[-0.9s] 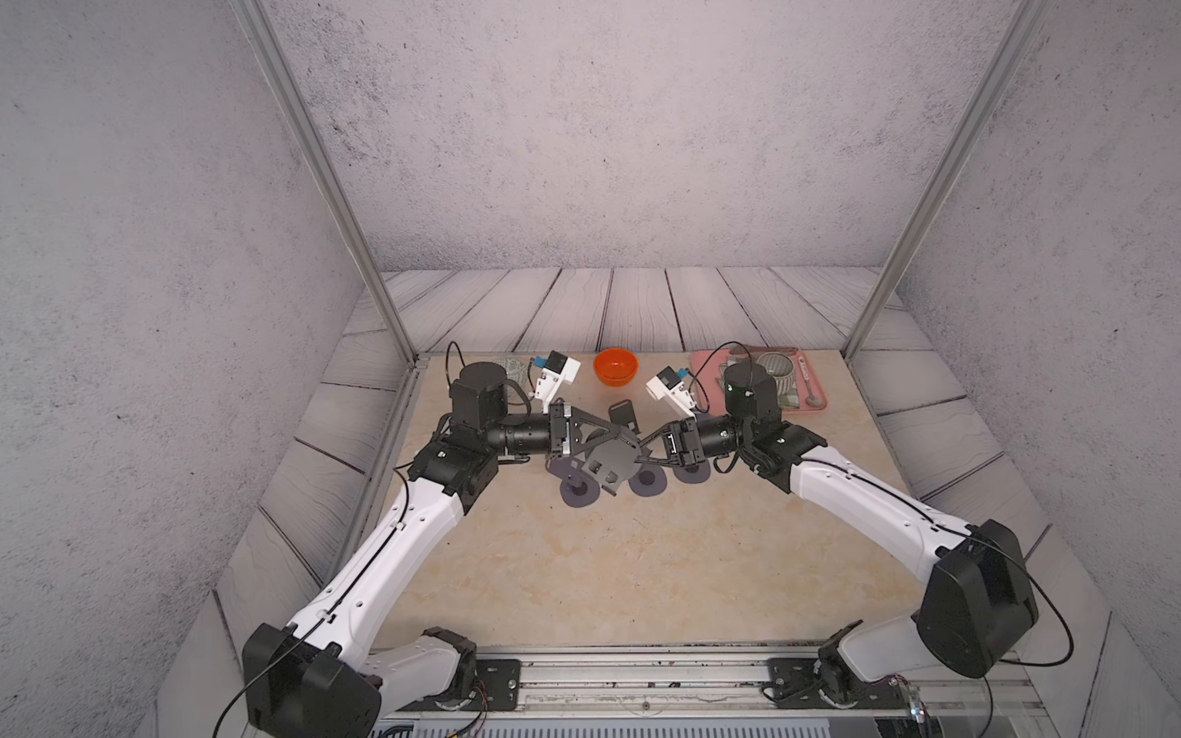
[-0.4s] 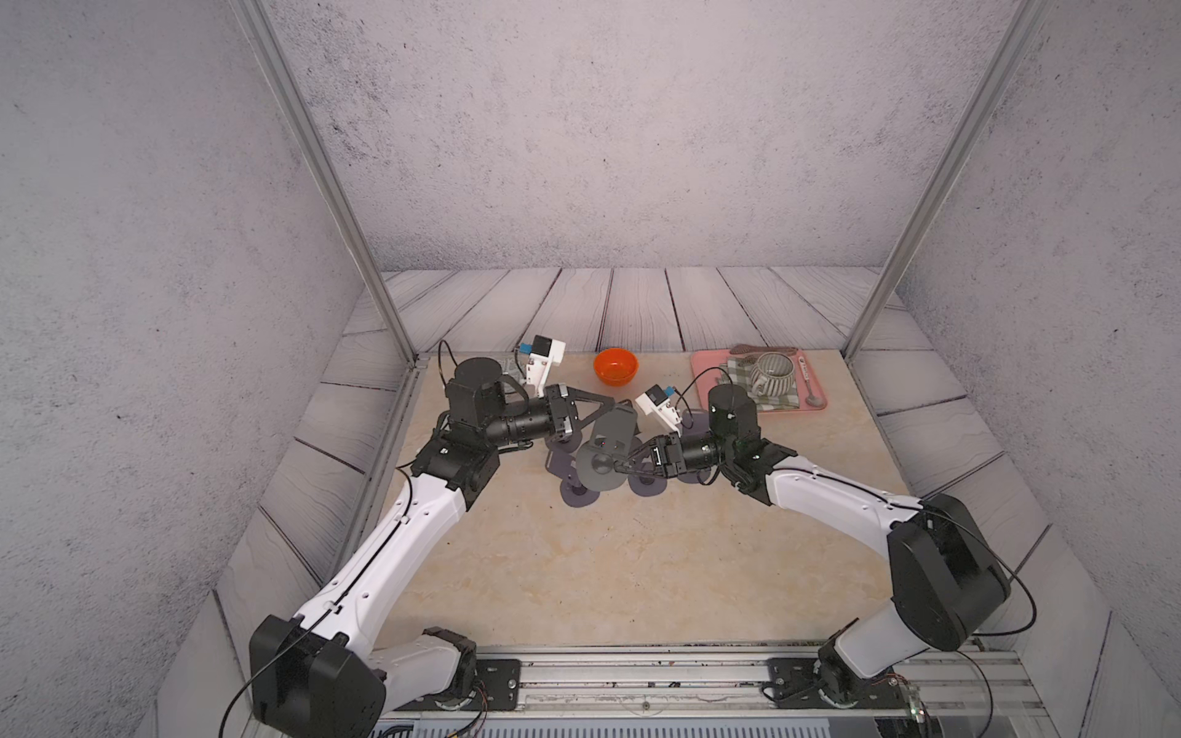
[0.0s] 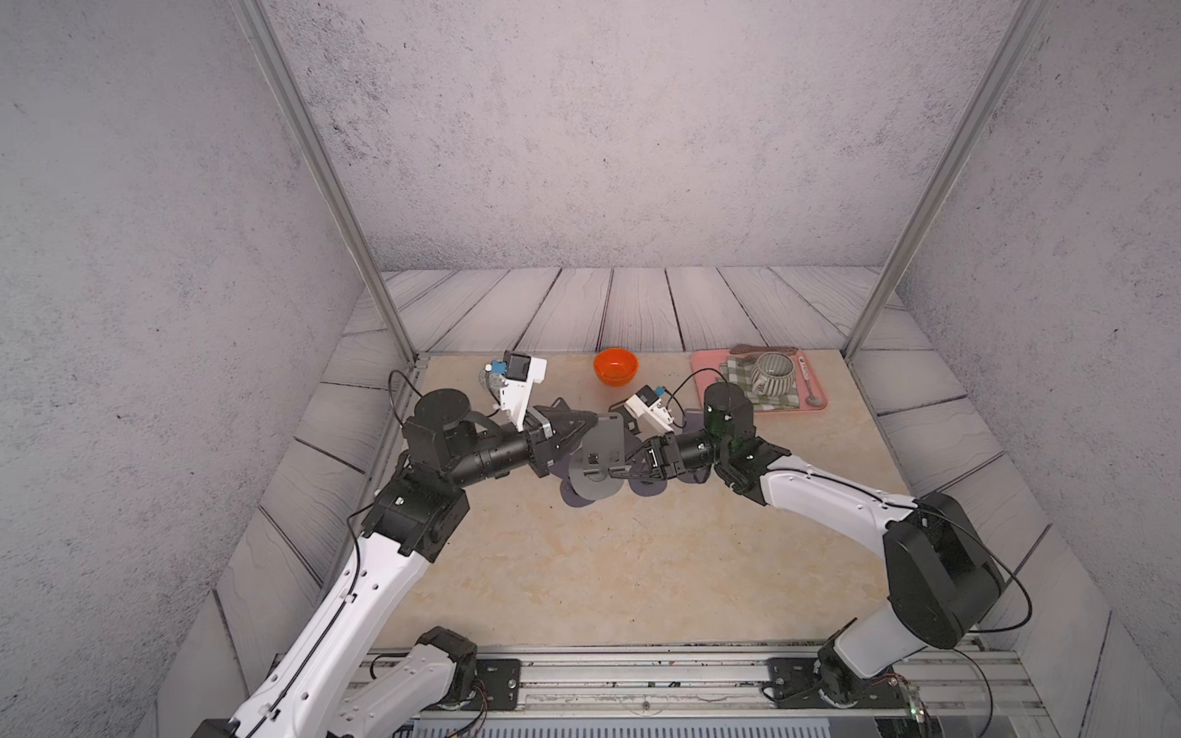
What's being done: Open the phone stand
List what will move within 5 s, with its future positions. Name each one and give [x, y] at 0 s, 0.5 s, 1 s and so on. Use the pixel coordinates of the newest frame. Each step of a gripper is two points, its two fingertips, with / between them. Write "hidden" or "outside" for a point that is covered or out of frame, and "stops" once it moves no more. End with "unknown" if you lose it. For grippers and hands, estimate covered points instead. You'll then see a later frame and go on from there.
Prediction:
dark grey phone stand: [598, 458] [603, 464] [620, 452] [643, 468] [675, 492] [694, 494] stops
robot's left gripper: [593, 416]/[593, 416] [595, 433]/[596, 433] [599, 426]/[599, 426] [630, 430]/[630, 430] [688, 477]/[688, 477] [697, 472]/[702, 475] [697, 460]/[711, 469] [696, 466]/[711, 475] [695, 470]/[712, 481] [684, 465]/[715, 485] [687, 456]/[720, 481]
robot's right gripper: [611, 472]/[611, 472] [614, 475]/[614, 475] [619, 452]/[619, 453] [697, 421]/[704, 424] [736, 440]/[745, 444] [743, 440]/[752, 444] [747, 434]/[757, 439] stops

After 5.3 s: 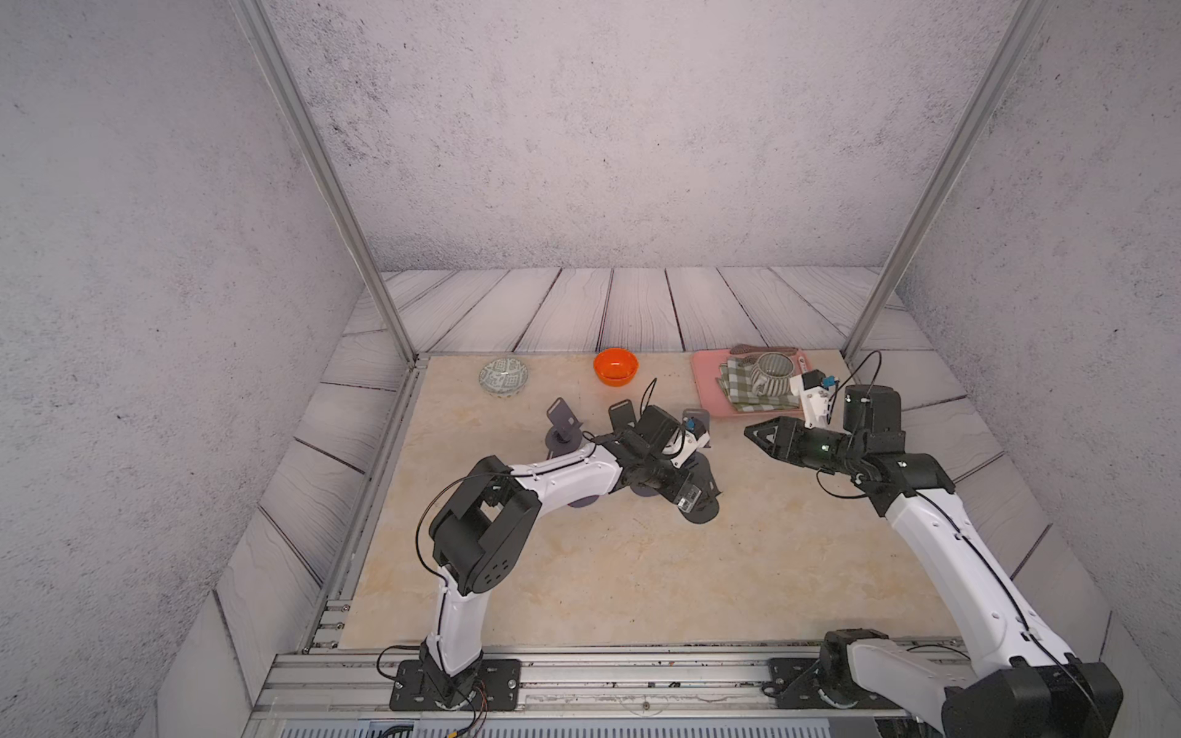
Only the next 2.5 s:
robot's left gripper: [680, 475]/[713, 499] [684, 467]/[717, 491] [624, 424]/[665, 439] [477, 418]/[522, 417] [463, 452]/[507, 453] [458, 453]/[502, 453]
robot's right gripper: [747, 430]/[758, 434] [746, 442]/[757, 446] [751, 423]/[776, 429] [756, 418]/[795, 424] [783, 453]/[828, 460] [773, 452]/[817, 456]

